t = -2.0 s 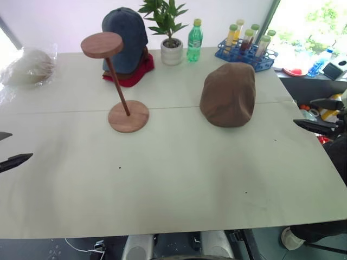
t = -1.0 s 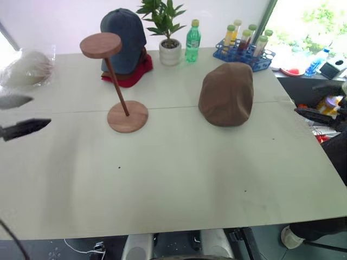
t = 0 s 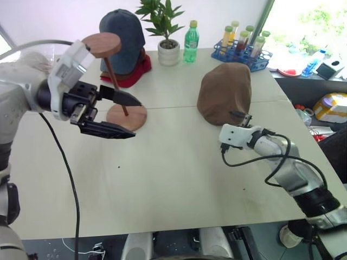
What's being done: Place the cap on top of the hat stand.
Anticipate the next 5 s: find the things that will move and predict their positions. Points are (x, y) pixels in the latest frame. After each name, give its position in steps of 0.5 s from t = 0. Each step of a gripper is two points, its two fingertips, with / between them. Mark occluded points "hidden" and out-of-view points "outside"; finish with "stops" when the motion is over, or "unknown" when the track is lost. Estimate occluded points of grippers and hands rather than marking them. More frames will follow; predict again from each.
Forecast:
brown flat cap: (227, 95) (228, 91) (230, 86) (219, 64) (153, 2) (85, 17) (89, 61) (95, 65) (98, 67) (102, 66) (104, 65)
left gripper: (142, 105)/(136, 135) (139, 98)/(135, 128) (137, 92)/(135, 121) (121, 83)/(123, 110) (67, 70)/(81, 92) (24, 56)/(43, 74) (22, 61)/(38, 84) (27, 72)/(41, 95) (24, 88)/(39, 112) (44, 91)/(60, 119) (90, 82)/(107, 116)
right gripper: (229, 112)/(227, 125) (232, 107)/(231, 117) (235, 102)/(236, 109) (228, 73)/(230, 78) (176, 0)/(180, 5) (121, 14)/(124, 20) (119, 69)/(123, 80) (144, 67)/(144, 86) (175, 61)/(169, 86) (181, 71)/(178, 96) (225, 57)/(228, 78)

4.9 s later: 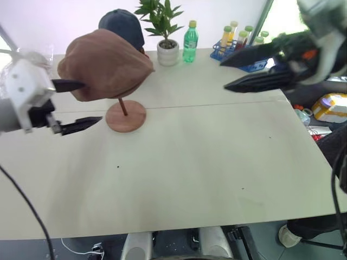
brown flat cap: (104, 66) (103, 64) (101, 64) (101, 63) (96, 61) (82, 62) (94, 64) (98, 65) (99, 65) stops
left gripper: (86, 84)/(103, 118) (107, 73)/(123, 108) (107, 70)/(127, 100) (119, 80)/(124, 93) (106, 72)/(107, 81) (79, 81)/(80, 89) (72, 72)/(85, 98) (78, 93)/(97, 123) (80, 76)/(102, 104) (101, 75)/(119, 104) (110, 78)/(116, 91)
right gripper: (220, 64)/(223, 87) (245, 29)/(248, 42) (244, 32)/(247, 44) (241, 36)/(245, 55) (238, 41)/(240, 62) (231, 48)/(233, 68) (229, 50)/(230, 70) (230, 51)/(230, 71) (231, 53)/(233, 74) (233, 49)/(234, 71) (234, 48)/(238, 73)

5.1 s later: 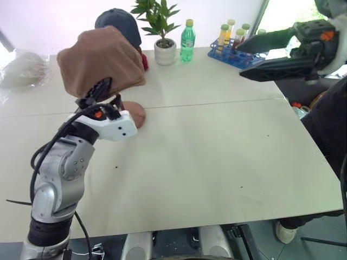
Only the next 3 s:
brown flat cap: (101, 64) (98, 62) (91, 58) (94, 70) (104, 73) (100, 74) (97, 74)
left gripper: (111, 78)/(114, 88) (106, 77)/(109, 86) (78, 73)/(79, 85) (76, 87)/(75, 95) (70, 85)/(87, 113) outside outside
right gripper: (235, 48)/(239, 74) (234, 50)/(238, 76) (228, 54)/(232, 78) (229, 52)/(233, 76) stops

